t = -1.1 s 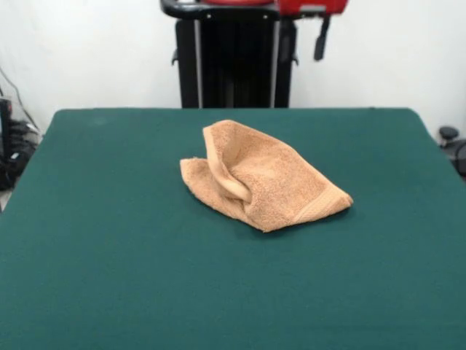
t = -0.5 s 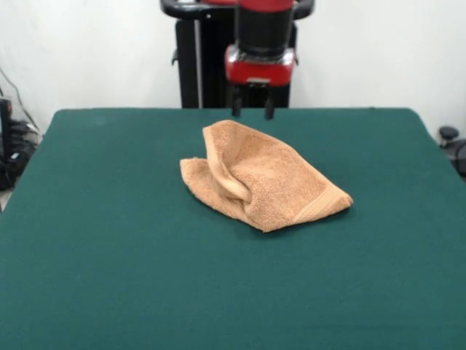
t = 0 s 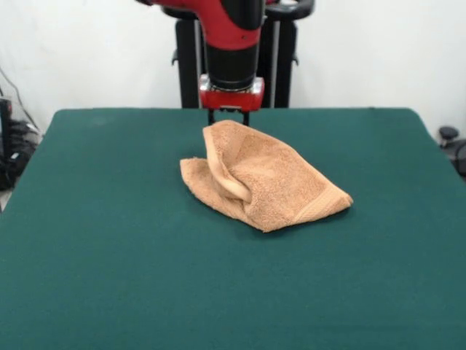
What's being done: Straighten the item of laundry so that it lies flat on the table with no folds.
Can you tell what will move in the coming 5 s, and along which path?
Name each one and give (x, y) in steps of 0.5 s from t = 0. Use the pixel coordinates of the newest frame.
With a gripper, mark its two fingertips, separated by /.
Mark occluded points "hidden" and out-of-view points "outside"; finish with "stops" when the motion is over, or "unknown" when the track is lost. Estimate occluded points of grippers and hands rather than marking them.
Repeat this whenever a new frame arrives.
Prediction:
gripper: (241, 141)/(219, 140) (247, 143)/(224, 142) (257, 125)/(232, 124) (271, 102)/(247, 98) (259, 89)/(239, 80) (265, 70)/(250, 59) (202, 78)/(191, 70) (197, 84)/(183, 78) (247, 81)/(231, 77) (247, 80)/(234, 76) (239, 100)/(227, 95)

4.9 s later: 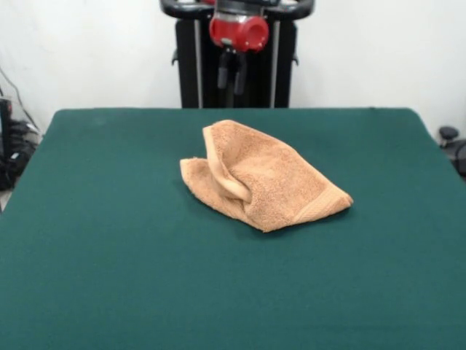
gripper: (236, 94)/(224, 90) (253, 112)/(240, 107) (268, 118)/(255, 113) (262, 118)/(250, 114) (254, 115)/(241, 111) (250, 114)/(237, 111) (227, 147)/(214, 143) (218, 162)/(206, 159) (217, 153)/(204, 149) (210, 125)/(197, 121) (210, 117)/(197, 113)

